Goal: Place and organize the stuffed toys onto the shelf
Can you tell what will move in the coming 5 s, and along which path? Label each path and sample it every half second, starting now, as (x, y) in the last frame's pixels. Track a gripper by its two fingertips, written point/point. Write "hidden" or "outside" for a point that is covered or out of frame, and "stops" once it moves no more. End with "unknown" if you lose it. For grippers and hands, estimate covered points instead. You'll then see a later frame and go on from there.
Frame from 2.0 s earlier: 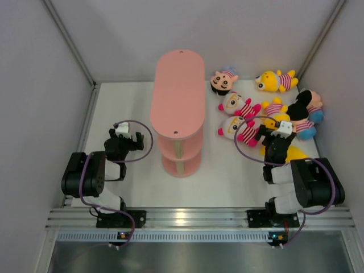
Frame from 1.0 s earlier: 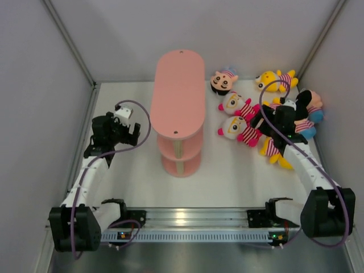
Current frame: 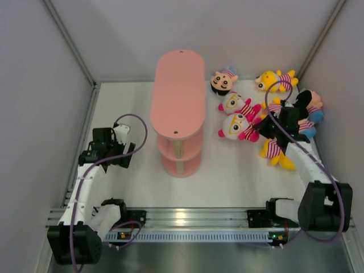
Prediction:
white and pink plush with glasses: (239, 127) (228, 67) (194, 82) (164, 97) (164, 97) (166, 98) (171, 97) stops
white and pink plush with glasses: (239, 106) (239, 106) (239, 106) (239, 106) (239, 106) (239, 106) (239, 106) (239, 106) (239, 106) (238, 105) (246, 71)
robot's left gripper: (109, 154)/(128, 161) (109, 154)/(128, 161) (108, 154)/(127, 160) (108, 154)/(127, 161) (106, 145)/(125, 152) (106, 146)/(125, 152) (106, 146)/(126, 152) (106, 146)/(126, 153) stops
robot's right gripper: (254, 127)/(254, 127) (248, 67)/(249, 67) (195, 89)/(196, 89) (193, 89)/(201, 91) (186, 80)/(198, 81) (189, 89)/(191, 89) (197, 90)/(200, 90) (244, 74)/(257, 81) (250, 106)/(260, 117) (247, 113)/(251, 117) (257, 78)/(257, 78)

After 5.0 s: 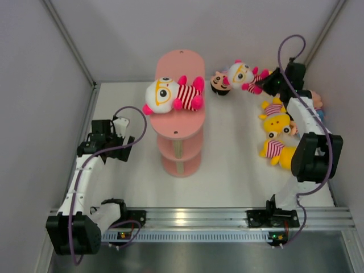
white and pink plush with glasses: (246, 77) (216, 32) (182, 47) (178, 51) stops
yellow frog plush in striped shirt: (276, 117) (276, 117) (276, 117) (276, 117) (276, 117) (276, 117) (276, 117) (272, 116) (264, 105) (251, 79) (183, 76)
robot's left gripper: (108, 148)/(127, 155) (107, 147)/(127, 154) (108, 147)/(127, 154) (107, 147)/(127, 154) (108, 147)/(127, 154) (108, 148)/(127, 155) (108, 149)/(127, 156) (108, 149)/(127, 156) (110, 149)/(128, 157) (112, 138)/(132, 150) (116, 126)/(136, 144)
robot's right gripper: (255, 84)/(256, 85) (226, 25)/(226, 25) (192, 52)/(192, 52) (191, 55)/(196, 57) (200, 52)/(211, 57) (262, 55)/(277, 65) (273, 114)/(287, 127) (280, 120)/(283, 122) (271, 106)/(271, 106) (267, 86)/(267, 86) (219, 77)/(219, 77)

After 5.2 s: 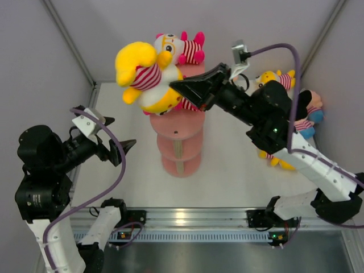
yellow frog plush in striped shirt: (150, 78) (117, 95) (124, 97) (143, 126) (149, 143) (154, 158) (154, 160) (174, 153) (201, 126) (220, 93) (202, 87)
robot's left gripper: (115, 119)/(135, 139) (103, 106)/(127, 124) (120, 116)/(120, 116) (136, 143)/(136, 143) (141, 167)/(141, 167) (140, 168)/(140, 168) (139, 168)/(139, 168) (129, 152)/(139, 177) (121, 154)/(135, 173) (117, 153)/(134, 166) (117, 152)/(134, 165)
robot's right gripper: (171, 82)/(172, 81) (137, 100)/(137, 100) (143, 114)/(145, 110) (182, 141)/(191, 113) (169, 138)/(178, 110) (155, 155)/(160, 131) (151, 149)/(151, 148) (179, 139)/(179, 138) (230, 131)/(231, 131) (250, 87)/(250, 87) (212, 81)/(212, 82)

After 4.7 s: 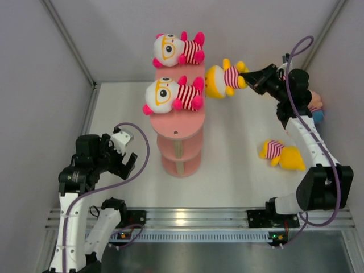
yellow frog plush in striped shirt: (225, 80) (187, 91) stops
yellow frog plush in striped shirt: hidden (276, 81) (276, 81) (276, 81) (276, 81) (276, 81) (276, 82) (264, 80) (235, 95) (208, 113) (198, 115)
robot's left gripper: (117, 153)/(134, 166) (117, 152)/(134, 164) (117, 152)/(134, 163) (117, 151)/(134, 163) (117, 151)/(134, 163) (115, 152)/(132, 162) (114, 150)/(132, 160) stops
robot's right gripper: (240, 76)/(240, 76) (200, 88)/(200, 89) (200, 93)/(200, 94) (200, 89)/(202, 97) (247, 69)/(255, 78) (270, 64)/(282, 70) (271, 83)/(273, 84) (270, 91)/(270, 91) (230, 97)/(231, 97) (204, 120)/(204, 120) (188, 119)/(195, 120)

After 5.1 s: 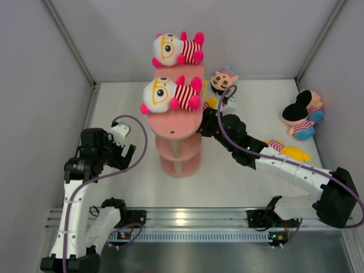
yellow frog plush in striped shirt: (197, 114) (197, 115) (197, 115) (193, 115) (189, 118) (188, 116) (186, 113) stops
yellow plush in striped shirt: (284, 155) (284, 155) (284, 155) (284, 155) (284, 155) (284, 155) (284, 155) (284, 155) (284, 155) (281, 152) (266, 107)
robot's left gripper: (111, 150)/(130, 160) (111, 150)/(130, 160) (111, 150)/(130, 160) (111, 150)/(130, 160) (111, 150)/(130, 160) (111, 150)/(130, 160) (111, 150)/(130, 160) (111, 150)/(130, 160) (111, 150)/(130, 160) (110, 150)/(130, 160) (107, 144)/(127, 156)
robot's right gripper: (188, 119)/(196, 121) (196, 118)/(206, 119) (214, 108)/(229, 109) (207, 116)/(213, 117) (203, 123)/(203, 123) (200, 118)/(201, 118) (198, 113)/(198, 114) (199, 109)/(213, 114) (263, 127)/(279, 140) (270, 145)/(272, 146) (261, 105)/(262, 105)

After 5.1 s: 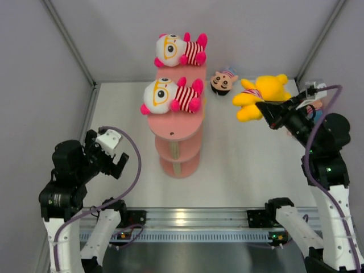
yellow plush in striped shirt: (262, 97) (220, 125) (175, 150) (153, 160) (147, 160) (144, 159) (137, 156) (131, 152) stops
robot's left gripper: (107, 144)/(128, 158) (121, 146)/(137, 166) (126, 141)/(140, 165) (130, 140)/(142, 169) (140, 157)/(140, 157) (134, 155)/(135, 156) (127, 151)/(128, 152) (120, 149)/(120, 149) stops
robot's right gripper: (258, 101)/(258, 101) (233, 137)/(233, 137) (178, 162)/(178, 161) (164, 166)/(164, 165) (158, 169)/(158, 168) (159, 166)/(153, 143) (148, 169)/(151, 140) (144, 174)/(150, 145) (145, 184)/(153, 152) (144, 183)/(152, 150) (142, 179)/(152, 147)

